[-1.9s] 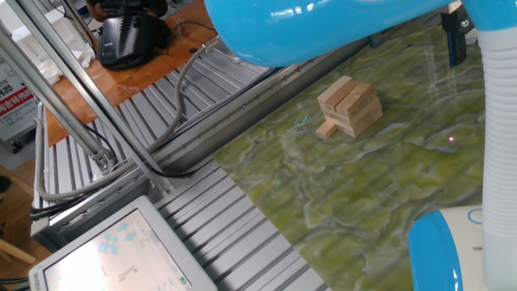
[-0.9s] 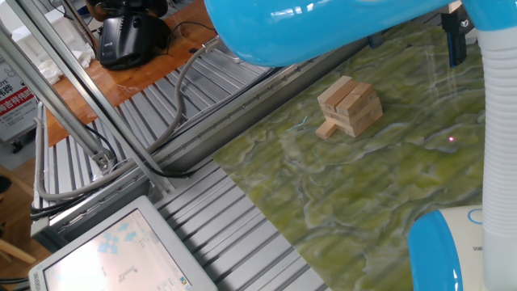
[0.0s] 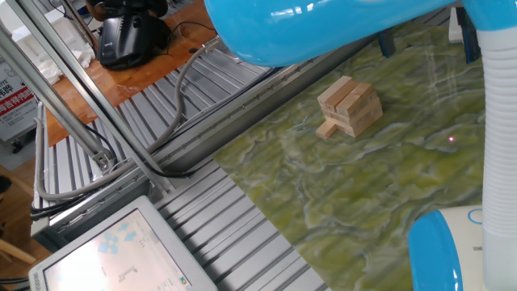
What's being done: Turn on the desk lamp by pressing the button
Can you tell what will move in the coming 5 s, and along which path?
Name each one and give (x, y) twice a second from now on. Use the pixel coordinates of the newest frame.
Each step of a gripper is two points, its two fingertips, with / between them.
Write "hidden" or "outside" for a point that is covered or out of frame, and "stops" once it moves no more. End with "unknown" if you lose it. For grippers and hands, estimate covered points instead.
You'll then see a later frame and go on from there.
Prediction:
robot gripper: (389, 55)/(472, 61) (376, 63)/(432, 64) (362, 72)/(393, 67) (375, 71)/(393, 69) (404, 66)/(415, 65) (413, 60)/(424, 60) (413, 71)/(424, 71) (427, 87)/(438, 87) (434, 95)/(446, 95) (435, 98)/(446, 98) (443, 97)/(454, 98)

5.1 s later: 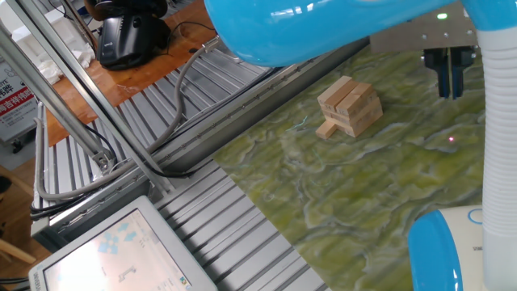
robot gripper: (445, 97)/(456, 98) (415, 86)/(427, 87) (406, 81)/(454, 76) (397, 76)/(481, 64) (402, 85)/(472, 54) (418, 99)/(478, 61) (424, 106)/(484, 69) (423, 110)/(486, 74) (420, 107)/(486, 71) (419, 105)/(485, 70) (418, 108)/(483, 74)

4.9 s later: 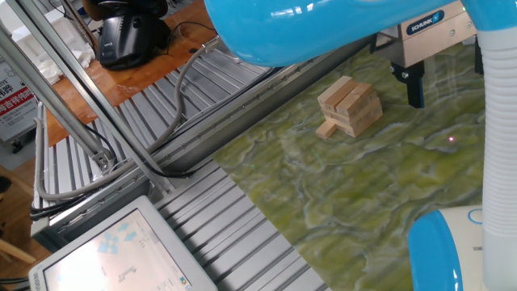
robot gripper: (417, 107)/(481, 74) (420, 114)/(487, 78) (425, 119)/(492, 80) (428, 118)/(494, 78) (427, 115)/(493, 75) (427, 111)/(493, 72) (427, 112)/(492, 72) (417, 112)/(480, 74) (413, 114)/(479, 72) (415, 122)/(484, 76) (418, 142)/(480, 100)

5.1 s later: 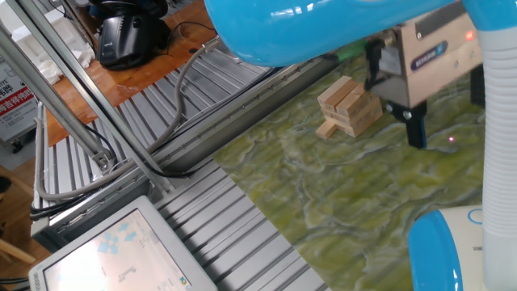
robot gripper: (418, 147)/(479, 105) (441, 165)/(501, 122) (451, 168)/(508, 128) (443, 173)/(503, 133) (432, 180)/(497, 141) (426, 185)/(496, 148) (432, 186)/(502, 149) (414, 196)/(486, 161) (374, 201)/(447, 171) (367, 205)/(438, 175) (413, 199)/(493, 174)

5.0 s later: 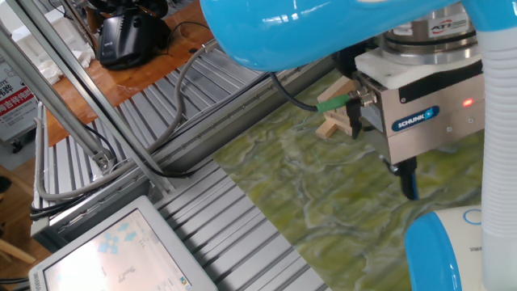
robot gripper: (413, 199)/(493, 174) (416, 184)/(502, 168) (397, 175)/(485, 170) (372, 166)/(456, 170) (367, 162)/(448, 168) (362, 160)/(441, 167) (361, 161)/(438, 168) (357, 168)/(430, 177) (342, 182)/(420, 198) (330, 193)/(411, 215) (329, 195)/(411, 216)

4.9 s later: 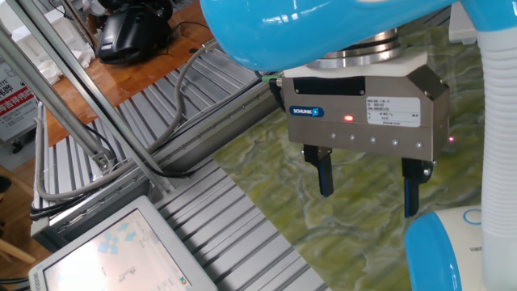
robot gripper: (328, 196)/(410, 217) (332, 194)/(414, 213) (339, 192)/(419, 210) (347, 197)/(416, 211) (351, 186)/(429, 196) (358, 164)/(455, 171) (370, 157)/(460, 172) (375, 164)/(451, 188) (378, 177)/(438, 205) (383, 186)/(434, 216) (401, 188)/(455, 219)

